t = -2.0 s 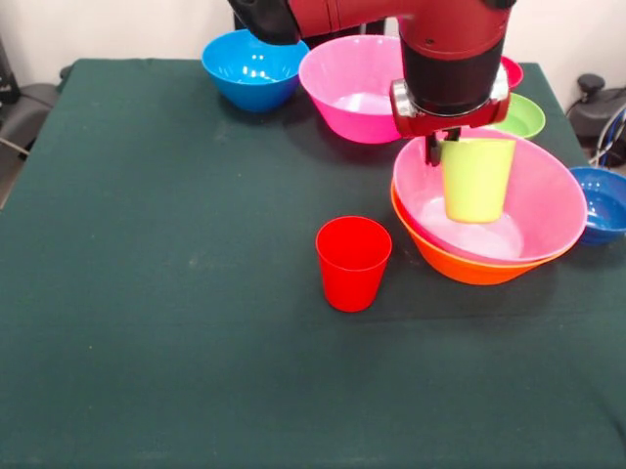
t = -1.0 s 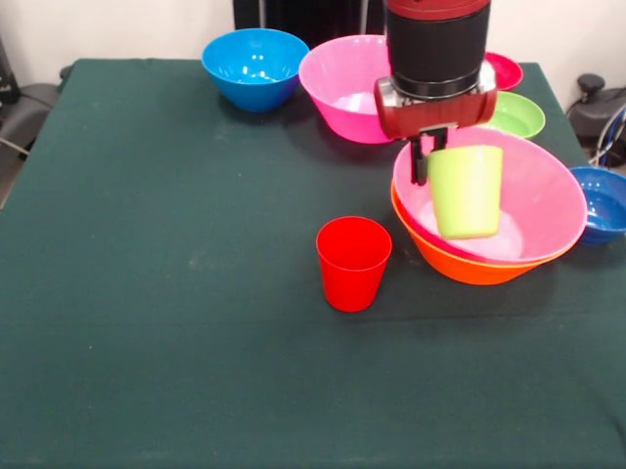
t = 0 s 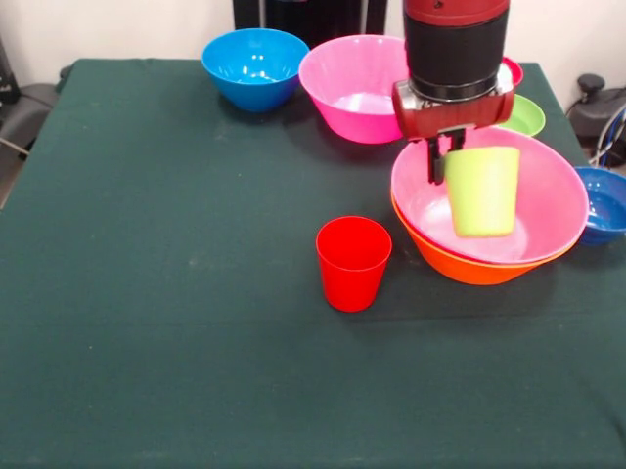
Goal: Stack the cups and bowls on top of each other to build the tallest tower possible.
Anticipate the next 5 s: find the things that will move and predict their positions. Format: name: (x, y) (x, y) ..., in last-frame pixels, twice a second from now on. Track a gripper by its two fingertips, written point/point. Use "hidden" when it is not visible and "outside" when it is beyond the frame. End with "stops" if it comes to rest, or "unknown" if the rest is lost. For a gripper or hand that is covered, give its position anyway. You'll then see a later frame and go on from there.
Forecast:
yellow-green cup: (483, 191) (515, 173) (522, 179) (514, 180) (513, 181) (508, 184) (510, 191) (515, 199) (517, 202) (510, 192) (506, 179)
large pink bowl: (490, 197) (490, 197) (494, 196) (521, 202) stops
large orange bowl: (483, 219) (483, 219) (488, 215) (516, 220) stops
small dark blue bowl: (597, 205) (597, 205) (598, 203) (611, 195) stops
gripper: (450, 180)/(450, 180) (481, 161)/(481, 161) (499, 158)/(499, 158) (485, 171)/(485, 171) (485, 172)/(485, 172) (479, 176)/(479, 176) (480, 182)/(480, 182) (486, 193)/(486, 193) (490, 193)/(490, 193) (482, 169)/(482, 169) (481, 158)/(481, 158)

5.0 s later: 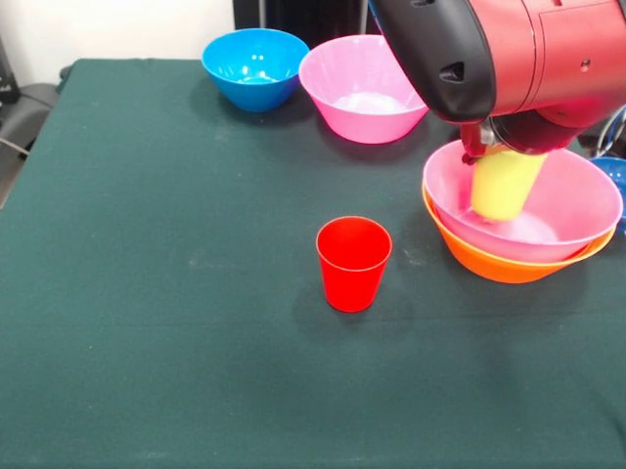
yellow-green cup: (506, 180) (507, 175) (511, 190) (515, 197) (519, 198) (520, 198) (521, 198) (528, 198) stops
gripper: (481, 161)/(481, 161) (482, 155)/(482, 155) (484, 164)/(484, 164) (486, 187)/(486, 187) (490, 186)/(490, 186) (491, 185)/(491, 185) (493, 185)/(493, 185) (508, 183)/(478, 187) (510, 183)/(475, 187) (510, 183)/(475, 187) (517, 181)/(481, 185)

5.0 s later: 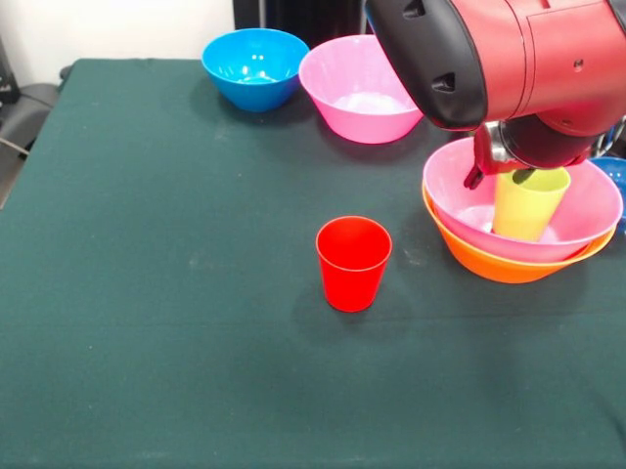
gripper: (518, 181)/(483, 185) (523, 177)/(487, 181) (528, 177)/(493, 182) (544, 185)/(508, 190) (542, 175)/(505, 179) (539, 168)/(503, 172) (533, 162)/(496, 165) (514, 121)/(475, 123) (463, 70)/(420, 70) (374, 8)/(329, 7) outside

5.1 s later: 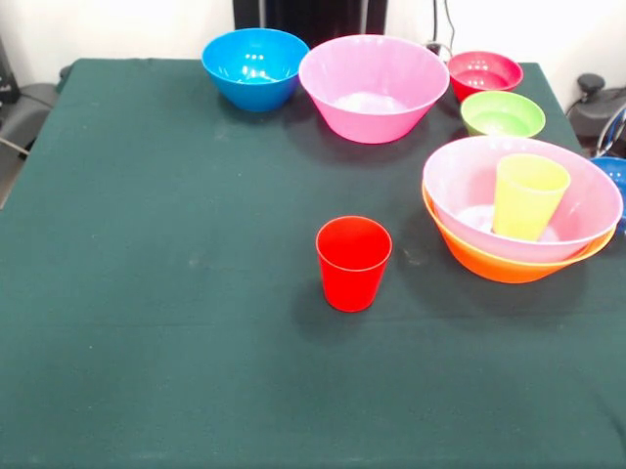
gripper: outside (290, 3)/(249, 6) (272, 28)/(233, 33) (279, 40)/(243, 46) (279, 52)/(245, 59) (265, 58)/(233, 69) (245, 57)/(213, 69) (245, 64)/(215, 77) (247, 81)/(218, 94) (238, 98)/(231, 101) (234, 100)/(234, 100)

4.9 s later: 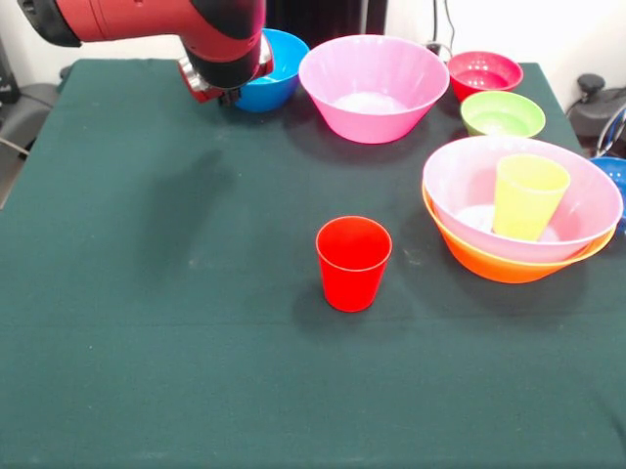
gripper: (235, 100)/(235, 100) (233, 100)/(233, 100) (233, 100)/(233, 100) (244, 94)/(216, 106) (238, 93)/(210, 105) (232, 93)/(203, 105) (232, 87)/(204, 99) (239, 77)/(211, 91) (236, 70)/(209, 84) (239, 68)/(212, 83) (243, 74)/(218, 89)

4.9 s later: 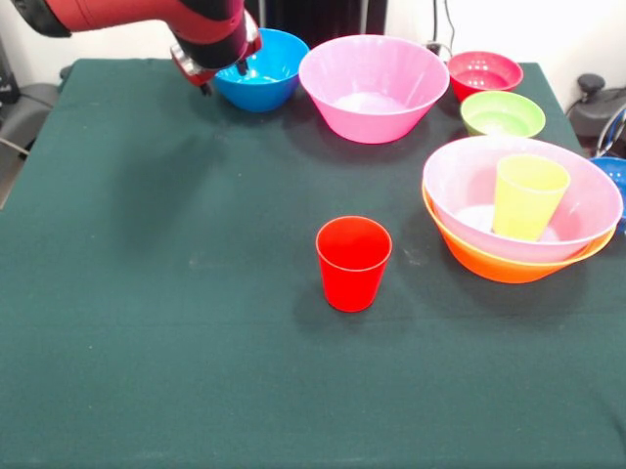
light blue bowl: (255, 69) (255, 69) (257, 68) (263, 64) (261, 62) (249, 59) (244, 41) (280, 36) (332, 44) (370, 63) (404, 83)
gripper: (243, 73)/(218, 88) (244, 80)/(221, 96) (240, 90)/(233, 95) (237, 92)/(237, 92) (234, 91)/(234, 91) (200, 71)/(200, 71) (188, 43)/(188, 43) (233, 43)/(233, 43) (284, 59)/(284, 59) (314, 78)/(314, 78) (354, 101)/(354, 101)

